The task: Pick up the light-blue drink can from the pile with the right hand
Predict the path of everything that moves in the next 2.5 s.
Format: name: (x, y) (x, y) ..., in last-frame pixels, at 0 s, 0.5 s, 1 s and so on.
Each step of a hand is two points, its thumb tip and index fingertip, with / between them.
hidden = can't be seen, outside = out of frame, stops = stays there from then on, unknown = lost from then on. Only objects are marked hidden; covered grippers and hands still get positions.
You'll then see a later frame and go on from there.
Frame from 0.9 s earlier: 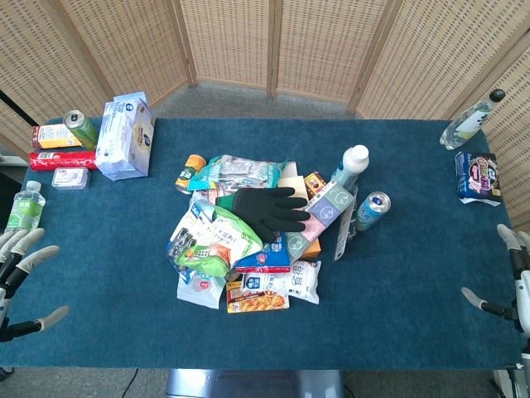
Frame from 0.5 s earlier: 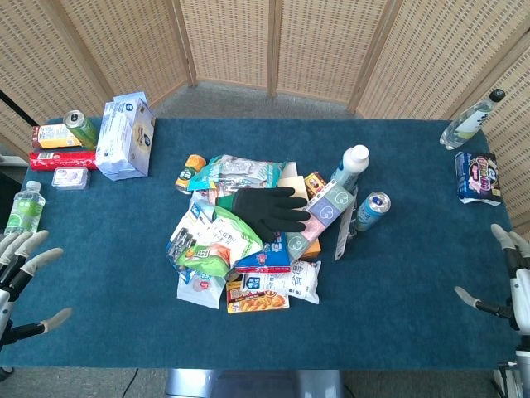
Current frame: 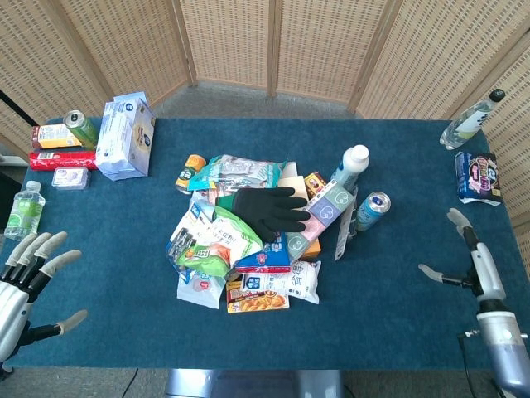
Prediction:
light-blue drink can: (372, 211) (372, 211) (372, 211) (368, 211) (367, 220) (386, 215)
left robot hand: (87, 312)/(80, 252) (90, 309)/(84, 248) (79, 306)/(71, 245) (64, 304)/(52, 242) (47, 303)/(33, 240) (43, 304)/(28, 242)
right robot hand: (419, 265)/(449, 213) (387, 252)/(412, 206) (367, 235)/(394, 190) (350, 226)/(378, 183) (349, 223)/(368, 197) (373, 213)/(386, 196)

